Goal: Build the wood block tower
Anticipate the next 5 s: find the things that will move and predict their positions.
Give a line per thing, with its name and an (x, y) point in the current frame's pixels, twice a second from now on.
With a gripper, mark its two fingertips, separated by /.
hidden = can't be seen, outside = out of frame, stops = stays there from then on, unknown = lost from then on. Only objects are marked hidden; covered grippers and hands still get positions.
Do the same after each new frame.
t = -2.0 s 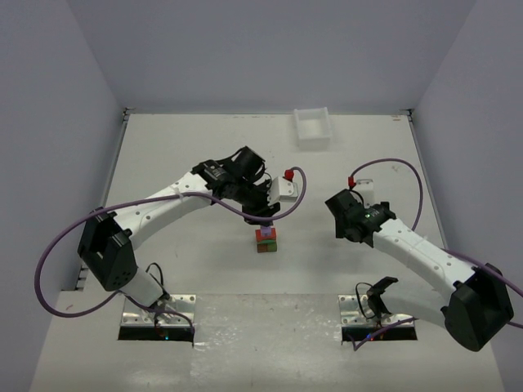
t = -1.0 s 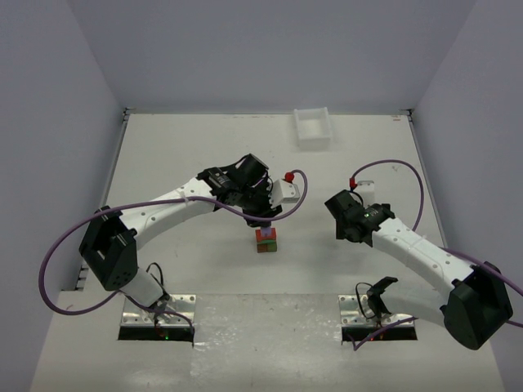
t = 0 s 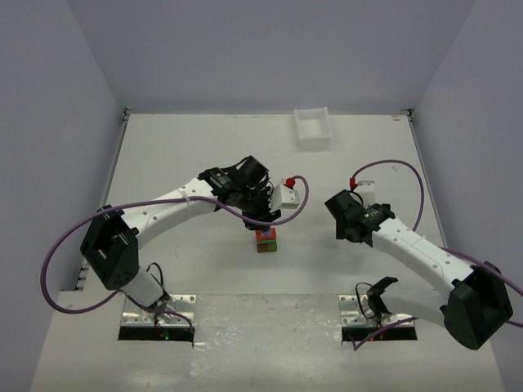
robot's left gripper: (268, 221)/(268, 228) (269, 223)/(269, 229) (269, 221)/(269, 228) (269, 221)/(269, 228) (269, 220)/(269, 231) (270, 220)/(270, 230) (271, 220)/(271, 228) (271, 220)/(272, 229) (272, 221)/(272, 229) (272, 220)/(273, 228) (272, 212)/(273, 238)

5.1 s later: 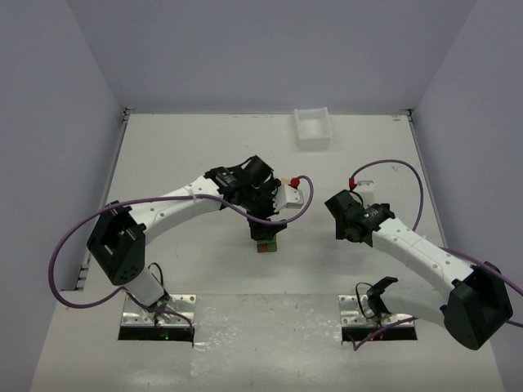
natural wood cube: (284, 185) hidden (284, 185) (284, 185) hidden (277, 187) (259, 193) hidden hidden hidden hidden
robot's left gripper: (272, 211)/(273, 238) (283, 187)/(288, 216) (243, 81)/(274, 90) (198, 165)/(225, 156) (180, 187)/(207, 175) (181, 186)/(207, 175) (184, 188)/(210, 177) stops
robot's right gripper: (350, 231)/(380, 234) (340, 228)/(370, 228) (305, 215)/(326, 196) (288, 189)/(301, 167) (280, 190)/(290, 171) (282, 183)/(284, 179) (258, 188)/(259, 182) (266, 223)/(265, 217) stops

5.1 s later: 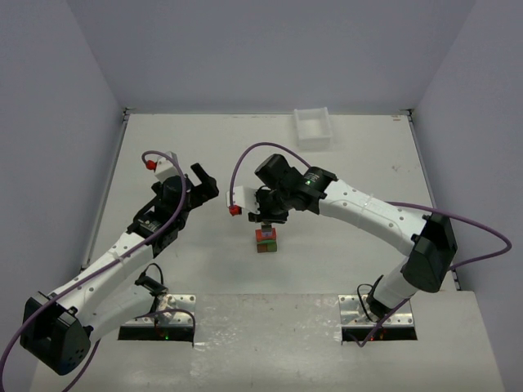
blue triangular block: hidden hidden hidden hidden hidden (265, 198) (265, 198) (265, 198) (265, 198) (262, 196) (265, 172)
robot's left gripper: (187, 190)/(212, 180) (187, 190)/(213, 180) (187, 190)/(213, 180) (187, 190)/(213, 180) (192, 192)/(218, 184) (194, 191)/(221, 185) (193, 190)/(220, 186) (193, 192)/(221, 189) (194, 192)/(222, 190) (195, 193)/(222, 191) (192, 190)/(220, 185)
robot's right gripper: (265, 221)/(265, 214) (265, 222)/(265, 215) (265, 224)/(265, 214) (266, 231)/(265, 208) (263, 222)/(263, 190) (286, 176)/(289, 148) (278, 192)/(272, 169) (272, 206)/(264, 184) (268, 204)/(262, 190) (265, 201)/(263, 195) (265, 176)/(264, 170)

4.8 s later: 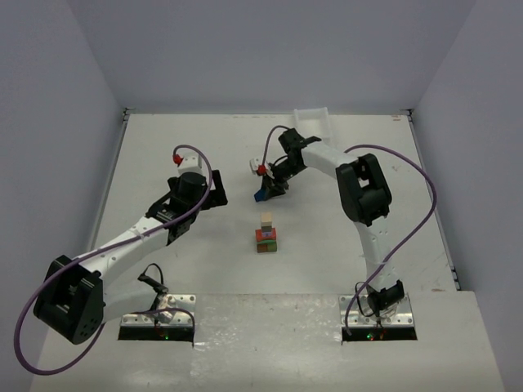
blue triangular block: (261, 194) (269, 151) (275, 179) (268, 204) (267, 210) (266, 215) stops
robot's left gripper: (194, 193)/(222, 190) (189, 188)/(217, 182) (184, 185)/(211, 178) (183, 186)/(210, 179) (183, 186)/(210, 179) (183, 187)/(210, 180) (183, 187)/(210, 180) (184, 188)/(211, 181) (184, 188)/(211, 181) (182, 189)/(209, 181) (177, 193)/(203, 182)
robot's right gripper: (264, 198)/(262, 193) (271, 154)/(272, 147) (276, 182)/(279, 176) (270, 208)/(270, 201) (268, 216)/(268, 209) (266, 219)/(266, 212) (267, 219)/(266, 211) (267, 221)/(266, 211) (267, 228)/(266, 200) (286, 180)/(307, 162) (335, 211)/(363, 215)

